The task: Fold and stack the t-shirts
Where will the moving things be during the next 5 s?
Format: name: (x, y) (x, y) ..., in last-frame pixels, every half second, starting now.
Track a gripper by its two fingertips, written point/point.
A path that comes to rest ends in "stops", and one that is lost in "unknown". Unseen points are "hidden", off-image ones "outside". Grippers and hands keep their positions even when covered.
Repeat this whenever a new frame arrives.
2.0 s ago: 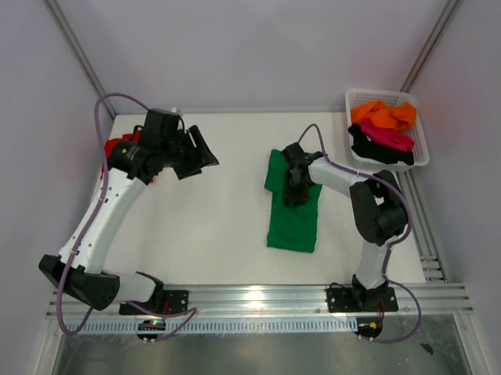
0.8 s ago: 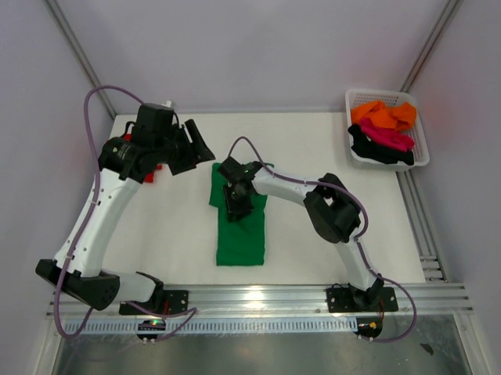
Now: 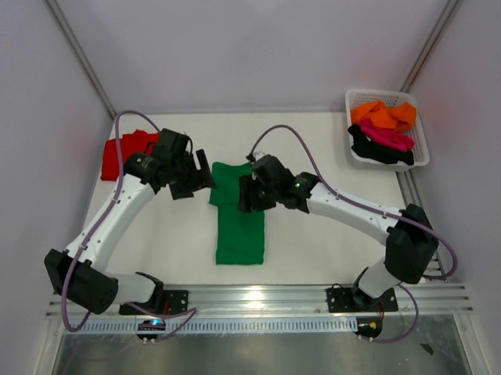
robot's left gripper: (194, 194)/(216, 186) (201, 195)/(222, 188) (203, 192)/(224, 186) (202, 186)/(224, 181) (199, 186)/(221, 181) (198, 217)/(218, 209) (201, 254)/(216, 240) (196, 268)/(211, 253) (206, 268)/(220, 254) (216, 261)/(216, 261) (215, 253)/(215, 253)
robot's right gripper: (239, 208)/(252, 206) (267, 258)/(279, 259) (264, 264)/(274, 267) (255, 256)/(264, 261) (255, 258)/(260, 260) (257, 260)/(258, 260) (253, 261)/(253, 261) stops

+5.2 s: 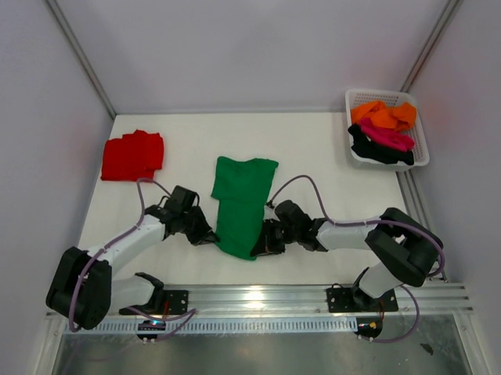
green t-shirt: (243, 205) (243, 200) (244, 189) (246, 177) (248, 170) (247, 165) (246, 163) (245, 160) (245, 155) (249, 143) (250, 138)
robot's left gripper: (218, 240)/(218, 240) (217, 238)/(217, 238) (221, 215)/(221, 215) (224, 197)/(224, 197) (229, 176)/(229, 176) (230, 160)/(230, 160) (226, 154)/(226, 154) (229, 138)/(229, 138) (234, 136)/(234, 136) (235, 118)/(235, 118) (232, 128)/(236, 117)
robot's right gripper: (252, 254)/(252, 254) (251, 248)/(252, 248) (254, 228)/(255, 228) (260, 206)/(260, 206) (261, 194)/(262, 195) (264, 167)/(265, 167) (261, 162)/(261, 162) (261, 153)/(261, 153) (261, 154)/(262, 154) (261, 139)/(261, 140) (263, 137)/(266, 139)

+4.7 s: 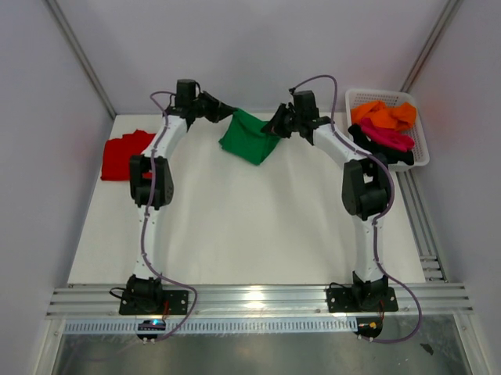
green t-shirt: (250, 138) (250, 139) (250, 139) (250, 139) (250, 139) (250, 139) (248, 157) (245, 181) (243, 203) (247, 208) (250, 206)
robot's left gripper: (235, 110)/(235, 110) (230, 139)/(234, 123) (226, 150)/(234, 136) (216, 159)/(226, 147) (206, 172)/(219, 161) (197, 191)/(211, 180) (192, 195)/(206, 184) (190, 191)/(204, 180) (188, 193)/(202, 182) stops
robot's right gripper: (262, 132)/(263, 132) (263, 140)/(269, 144) (265, 147)/(271, 151) (269, 142)/(275, 145) (251, 153)/(258, 155) (245, 125)/(252, 127) (249, 141)/(255, 144) (242, 165)/(249, 168) (246, 210)/(254, 211) (251, 210)/(259, 211) (270, 196)/(278, 200)

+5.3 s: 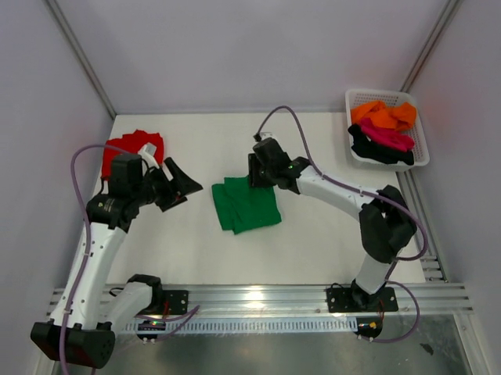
green t-shirt: (246, 205) (246, 205) (246, 205) (246, 198) (246, 190) (251, 187) (260, 187) stops
robot's left gripper: (187, 197)/(201, 186) (188, 200)/(202, 189) (186, 201)/(200, 189) (185, 201)/(200, 189) (181, 200)/(196, 189) (178, 200)/(193, 188) (175, 202)/(191, 190) (179, 206)/(194, 194) (181, 204)/(196, 191) stops
robot's right gripper: (249, 181)/(258, 181) (251, 178)/(257, 171) (250, 200)/(253, 192) (243, 208)/(245, 200) (233, 195)/(240, 189) (253, 181)/(260, 185) (255, 181)/(261, 187) (252, 163)/(259, 165) (241, 165)/(249, 162) (261, 171)/(269, 168) (267, 184)/(275, 181)

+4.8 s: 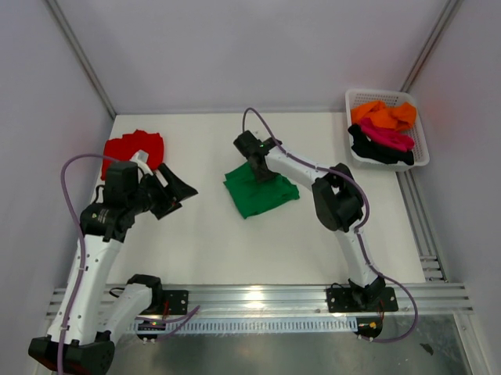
green t-shirt: (260, 187) (260, 196) (256, 206) (253, 212) stops
robot's left gripper: (181, 203)/(196, 191) (181, 200)/(196, 188) (182, 200)/(196, 188) (184, 203)/(198, 190) (185, 209)/(200, 197) (184, 210)/(199, 199) stops
robot's right gripper: (266, 179)/(273, 176) (268, 193)/(276, 191) (258, 212)/(267, 211) (260, 215)/(269, 214) (253, 218)/(262, 216) (242, 238)/(250, 235) (241, 247)/(250, 244) (238, 218)/(247, 215) (257, 234)/(265, 231) (256, 233)/(264, 231) (246, 213)/(255, 211)

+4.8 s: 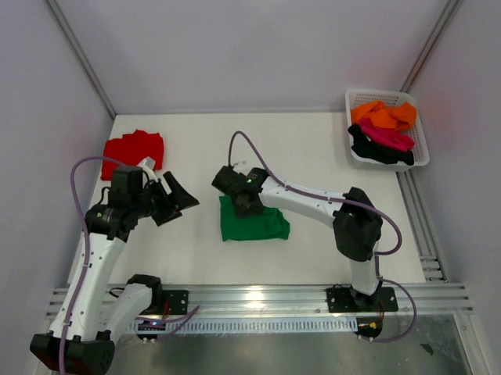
green t-shirt: (254, 213) (254, 211) (254, 209) (254, 209) (254, 209) (260, 210) (261, 213) (250, 207) (232, 194) (203, 171) (182, 161)
robot's left gripper: (182, 213)/(198, 201) (180, 213)/(196, 202) (182, 233)/(198, 222) (199, 220)/(211, 207) (217, 210)/(227, 197) (233, 213)/(243, 202) (236, 220)/(237, 218) (232, 214)/(233, 213) (208, 193)/(209, 192) (182, 165)/(183, 164) (151, 150)/(152, 149)
robot's right gripper: (244, 216)/(253, 213) (258, 205)/(266, 204) (256, 203)/(265, 202) (256, 201)/(264, 200) (256, 191)/(265, 190) (256, 187)/(265, 187) (257, 188)/(267, 187) (259, 188)/(268, 187) (264, 190)/(273, 190) (271, 191)/(280, 190) (276, 192)/(285, 191)

